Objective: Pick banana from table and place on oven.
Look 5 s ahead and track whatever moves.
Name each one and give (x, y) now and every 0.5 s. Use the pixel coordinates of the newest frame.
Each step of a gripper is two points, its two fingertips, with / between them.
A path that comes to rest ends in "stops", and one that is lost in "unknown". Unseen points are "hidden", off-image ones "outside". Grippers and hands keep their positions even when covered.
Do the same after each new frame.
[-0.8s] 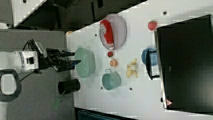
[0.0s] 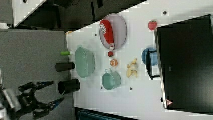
peeled toy banana: (132, 68) (132, 68) (132, 68) (132, 68) (131, 67) (130, 65) (124, 65) (112, 67) (113, 65) (114, 62) (138, 67)
black robot gripper: (54, 82)/(64, 98) (80, 75)/(89, 89) (106, 67)/(114, 79) (121, 64)/(129, 75) (125, 66)/(131, 74) (126, 67)/(130, 72) (121, 70)/(124, 72) (109, 72)/(111, 75) (109, 70)/(112, 74) (110, 68)/(113, 72) (133, 72)/(136, 75)

